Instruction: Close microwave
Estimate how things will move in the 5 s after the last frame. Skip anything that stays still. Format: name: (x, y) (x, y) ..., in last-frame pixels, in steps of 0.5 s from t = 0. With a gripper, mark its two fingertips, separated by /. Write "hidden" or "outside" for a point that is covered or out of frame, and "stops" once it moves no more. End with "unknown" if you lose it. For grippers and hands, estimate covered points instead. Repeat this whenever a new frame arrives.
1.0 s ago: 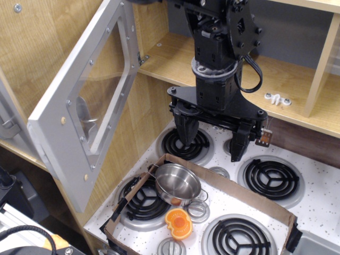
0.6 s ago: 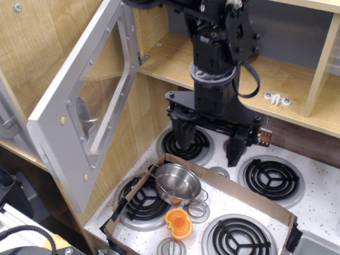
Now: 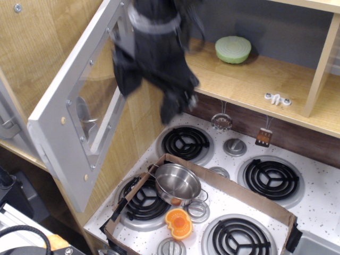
gray microwave door: (89, 104) (89, 104) (89, 104) (92, 104) (103, 106) (169, 98) (211, 81) (226, 61) (228, 55) stops
black robot gripper: (125, 96)/(166, 123) (57, 35)/(84, 71) (0, 36)/(20, 71) (6, 65)/(12, 100) (36, 78)/(59, 112) (109, 67)/(132, 98) (169, 46)/(193, 75) (193, 29)/(217, 60) (205, 12)/(227, 45) (206, 11)/(230, 43) (206, 15)/(229, 47)

